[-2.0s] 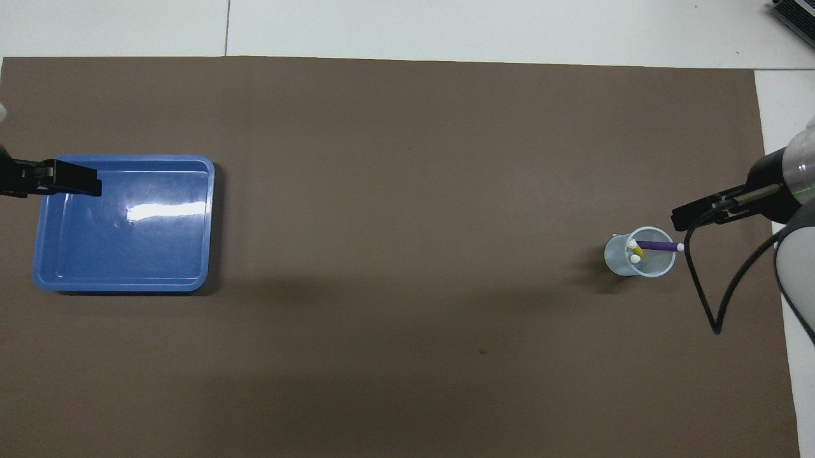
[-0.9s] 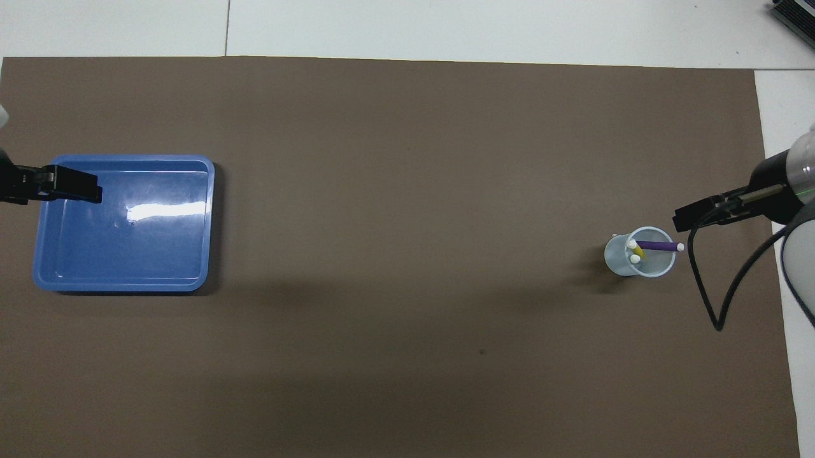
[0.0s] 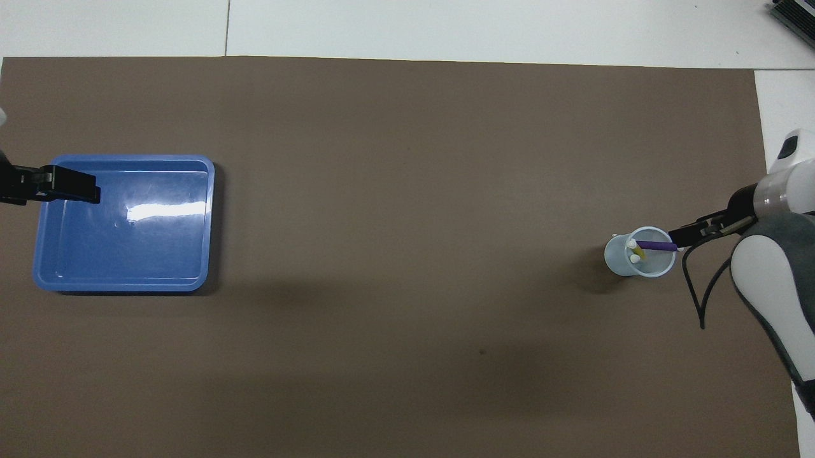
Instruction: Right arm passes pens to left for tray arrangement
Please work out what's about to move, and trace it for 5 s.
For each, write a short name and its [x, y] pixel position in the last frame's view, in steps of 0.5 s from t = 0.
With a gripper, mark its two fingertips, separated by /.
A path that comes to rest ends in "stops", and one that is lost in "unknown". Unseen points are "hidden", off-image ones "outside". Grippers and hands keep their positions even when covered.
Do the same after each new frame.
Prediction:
purple pen: [653, 246] [653, 246] [653, 246] [655, 244] [657, 239] [669, 222] [624, 207] [536, 198] [449, 194] [407, 190] [397, 188]
robot's left gripper: [91, 194]/[21, 196] [95, 197]/[25, 199] [93, 203]/[23, 205] [99, 218]/[30, 221] [106, 225]/[38, 227] [112, 237]/[46, 241] [187, 230]/[138, 255] [238, 200]/[218, 254] [298, 185]/[307, 246] [337, 200]/[349, 259] [366, 198]/[383, 252]
robot's right gripper: [720, 219]/[675, 236] [695, 228]/[661, 241] [689, 238]/[657, 250] [686, 244]/[667, 251] [678, 241]/[669, 244] [697, 221]/[688, 225] [655, 207]/[645, 209] [552, 200]/[542, 198] [459, 203]/[451, 196] [418, 203]/[412, 193] [412, 201]/[407, 191]

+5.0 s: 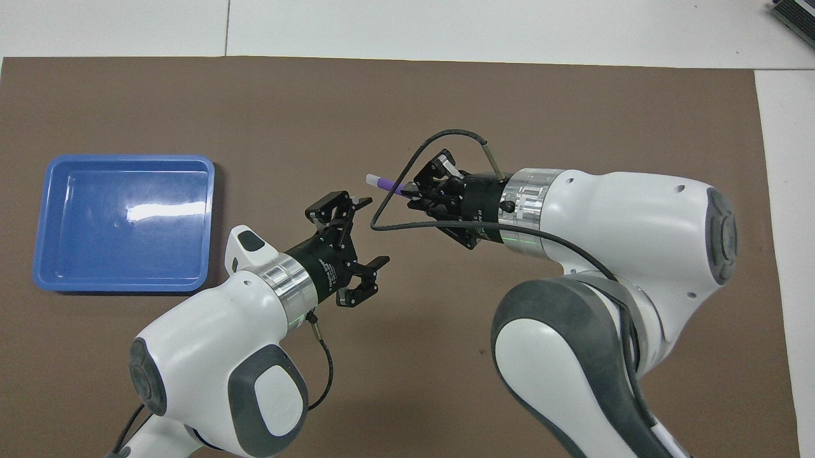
purple pen: [397, 188] [397, 188] [397, 191] [398, 194] [399, 196] [386, 204] [310, 219] [216, 229] [144, 227] [141, 225] [155, 224]
robot's left gripper: [366, 198]/[383, 252] [372, 168]/[394, 222] [387, 170]/[403, 209] [395, 180]/[399, 191] [400, 183]/[404, 193] [401, 194]/[403, 204] [311, 209]/[307, 218] [225, 218]/[216, 222] [136, 224]/[126, 225] [150, 219]/[141, 220] [164, 218]/[155, 219]
robot's right gripper: [412, 201]/[407, 191] [413, 201]/[407, 191] [413, 200]/[407, 190] [415, 202]/[410, 191] [420, 202]/[412, 185] [473, 216]/[438, 175] [563, 222]/[513, 217] [631, 227]/[591, 240] [648, 241]/[622, 247] [644, 245]/[619, 249] [645, 245]/[634, 247]

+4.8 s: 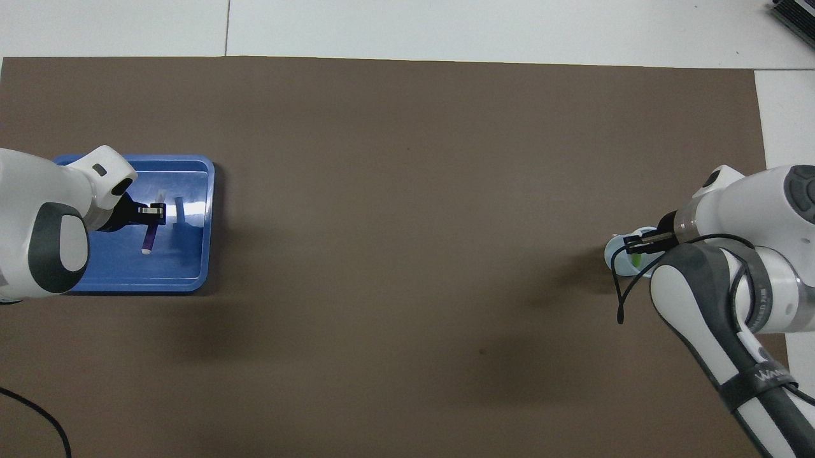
green pen: [635, 253] [636, 248] [642, 240] [603, 226] [511, 209] [451, 205] [412, 207] [378, 208] stops
robot's left gripper: [161, 218]/[152, 218] [165, 219]/[156, 219] [174, 221]/[149, 221] [179, 217]/[138, 218] [189, 186]/[149, 205] [226, 160]/[199, 200] [259, 128]/[259, 188] [304, 138]/[318, 196] [349, 170]/[366, 224] [365, 183]/[381, 236] [370, 187]/[383, 226]
robot's right gripper: [643, 247]/[630, 249] [649, 248]/[639, 249] [676, 233]/[664, 235] [626, 217]/[615, 218] [528, 201]/[519, 196] [445, 200]/[440, 190] [417, 209]/[413, 199] [397, 215]/[393, 205] stops

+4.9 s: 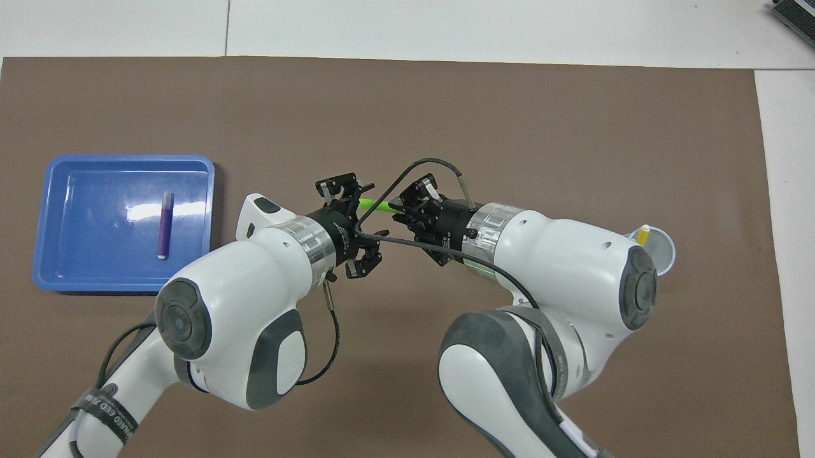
green pen: [378, 206] [378, 206] [378, 206] [378, 205] [377, 204] [362, 208] [326, 228] [257, 244] [165, 243] [118, 241] [112, 239]
robot's left gripper: [369, 185]/[383, 228] [370, 185]/[383, 223] [371, 190]/[380, 212] [374, 195]/[378, 206] [373, 194]/[377, 204] [365, 194]/[367, 205] [326, 218]/[323, 227] [261, 235]/[253, 241] [159, 234]/[149, 237] [116, 238]/[105, 239] [113, 231]/[104, 231]
robot's right gripper: [398, 214]/[394, 204] [399, 213]/[395, 203] [399, 213]/[396, 203] [400, 212]/[397, 201] [413, 212]/[402, 179] [473, 226]/[440, 189] [572, 220]/[524, 218] [630, 216]/[599, 231] [655, 222]/[633, 235] [654, 224]/[633, 236] [653, 228]/[643, 233]

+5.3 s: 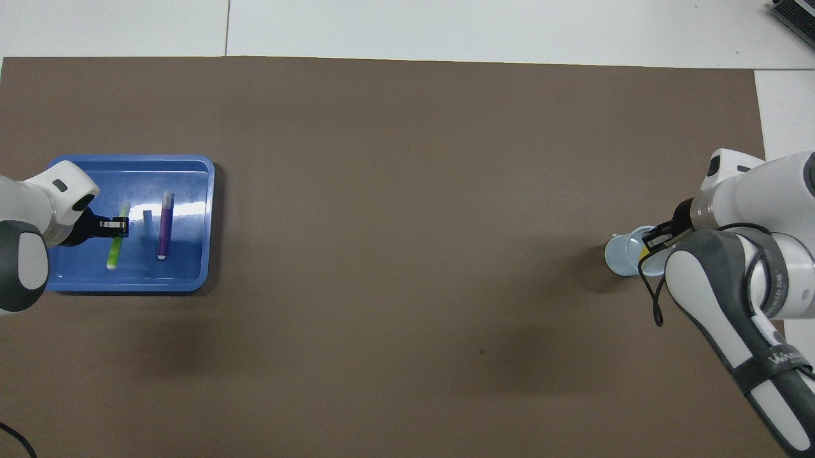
yellow pen: [644, 249] [643, 236] [577, 226] [473, 207] [402, 193] [379, 206] [376, 215] stops
robot's left gripper: [123, 230]/[113, 231] [135, 230]/[126, 230] [140, 230]/[114, 230] [145, 228]/[99, 229] [163, 204]/[116, 216] [220, 187]/[182, 220] [270, 169]/[258, 220] [333, 183]/[338, 237] [368, 194]/[380, 248] [375, 209]/[380, 228] [375, 212]/[377, 221]
robot's right gripper: [657, 233]/[649, 237] [672, 209]/[663, 214] [605, 205]/[595, 207] [502, 195]/[494, 189] [428, 191]/[423, 181] [401, 221]/[396, 213] [406, 219]/[401, 210] stops

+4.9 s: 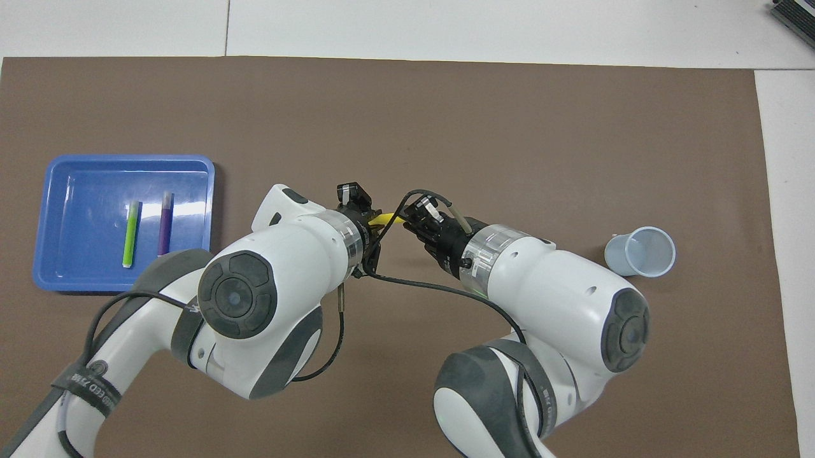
yellow pen: [377, 220] [371, 216] [312, 198] [232, 214] [128, 239] [86, 254] [86, 251] [98, 244] stops
robot's left gripper: [376, 212]/[377, 221] [366, 209]/[368, 218] [308, 189]/[308, 198] [233, 201]/[228, 208] [128, 230]/[120, 235] [91, 250]/[82, 251] [89, 246]/[80, 247] [102, 238]/[95, 239] [111, 237]/[85, 238] [113, 232]/[68, 234] [106, 212]/[57, 214]
robot's right gripper: [408, 221]/[403, 213] [422, 221]/[409, 197] [479, 235]/[441, 206] [538, 245]/[490, 235] [611, 236]/[558, 239] [669, 213]/[607, 221] [663, 199]/[605, 210] [664, 205]/[605, 218] [670, 206]/[610, 218] [678, 207]/[618, 219] [682, 214]/[618, 222]

